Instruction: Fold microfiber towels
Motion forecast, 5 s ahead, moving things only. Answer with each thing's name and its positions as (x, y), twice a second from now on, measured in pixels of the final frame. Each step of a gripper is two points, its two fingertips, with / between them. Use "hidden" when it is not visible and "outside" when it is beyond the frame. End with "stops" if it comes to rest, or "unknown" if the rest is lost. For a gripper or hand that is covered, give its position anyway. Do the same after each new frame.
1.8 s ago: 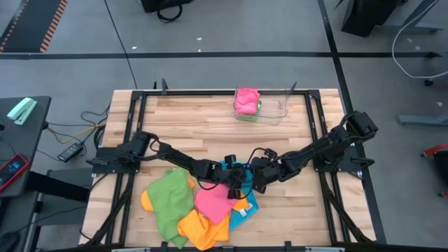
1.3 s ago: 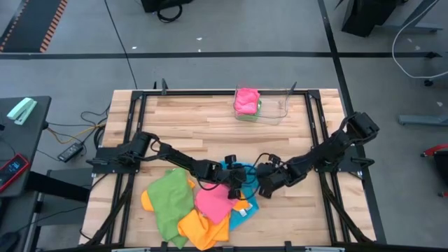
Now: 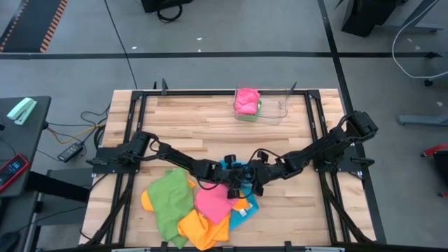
robot's left gripper: (243, 173)/(243, 179) (235, 171)/(235, 180) (225, 170)/(226, 177) (227, 170)/(227, 176) (229, 171)/(230, 177) (236, 168)/(237, 174) stops
robot's right gripper: (245, 178)/(246, 170) (245, 178)/(246, 170) (243, 178)/(245, 170) (236, 177)/(237, 169) (237, 174)/(238, 167) (237, 175)/(239, 167) (238, 175)/(240, 166) (239, 172)/(241, 162) (251, 176)/(251, 167) (248, 176)/(249, 167) (246, 177)/(246, 168)

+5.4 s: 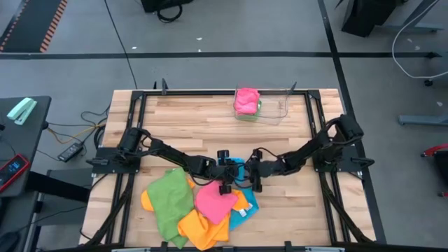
blue microfiber towel: (236, 169) (240, 167) (244, 164) stops
robot's left gripper: (234, 167)/(235, 175) (244, 163)/(244, 171) (252, 161)/(253, 169) (250, 164)/(251, 171) (250, 163)/(251, 171) (248, 164)/(249, 173) (242, 164)/(242, 174) (242, 167)/(241, 175) (246, 159)/(246, 166) stops
robot's right gripper: (241, 176)/(242, 167) (245, 172)/(246, 162) (252, 170)/(253, 161) stops

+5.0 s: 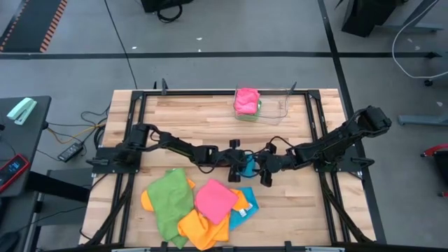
robot's left gripper: (249, 159)/(249, 164) (243, 157)/(243, 162) (249, 156)/(249, 161) (246, 155)/(246, 159) (230, 156)/(231, 160) (236, 159)/(236, 164) (236, 160)/(236, 163) (236, 160)/(236, 163) (231, 158)/(231, 162) (238, 157)/(238, 165) (239, 159)/(239, 167)
robot's right gripper: (253, 170)/(254, 161) (253, 170)/(254, 161) (253, 170)/(254, 161) (253, 170)/(254, 161) (253, 169)/(254, 160) (248, 165)/(251, 156) (242, 162)/(245, 153) (240, 163)/(242, 155) (240, 165)/(243, 157) (240, 167)/(243, 157) (241, 170)/(244, 157)

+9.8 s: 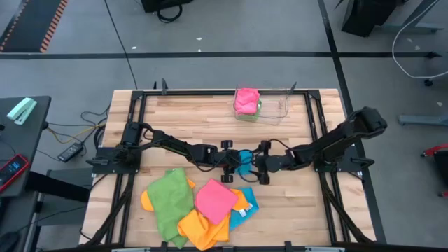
blue microfiber towel: (244, 162) (243, 162) (243, 162) (242, 162) (241, 162) (243, 159) (251, 144) (257, 121) (254, 98) (246, 93) (246, 96)
robot's left gripper: (238, 159)/(238, 167) (238, 159)/(238, 166) (238, 159)/(238, 167) (238, 159)/(238, 167) (237, 159)/(237, 167) (232, 156)/(232, 165) (229, 158)/(229, 166) stops
robot's right gripper: (249, 171)/(250, 153) (257, 167)/(253, 153) (252, 164)/(245, 156) (245, 165)/(237, 159) (243, 166)/(238, 162) (241, 162)/(239, 160) (250, 148)/(248, 146) (259, 120)/(258, 117) (255, 101)/(256, 98) (247, 92)/(249, 89) (245, 101)/(247, 100)

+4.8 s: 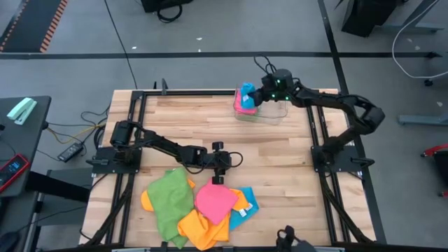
robot's left gripper: (229, 160)/(230, 168) (229, 160)/(229, 168) (228, 160)/(228, 168) (228, 162)/(228, 169) (228, 162)/(228, 169) (228, 162)/(228, 169) (228, 161)/(228, 168) (227, 161)/(227, 168) (227, 169)/(225, 177) (217, 174)/(215, 181) (228, 186)/(224, 193)
robot's right gripper: (247, 95)/(249, 94) (242, 96)/(244, 96) (245, 101)/(247, 101) (246, 102)/(253, 101) (248, 97)/(256, 95) (248, 93)/(256, 90) (248, 102)/(255, 96) (257, 138)/(260, 127) (257, 159)/(260, 148) (248, 169)/(250, 156) (252, 172)/(253, 159)

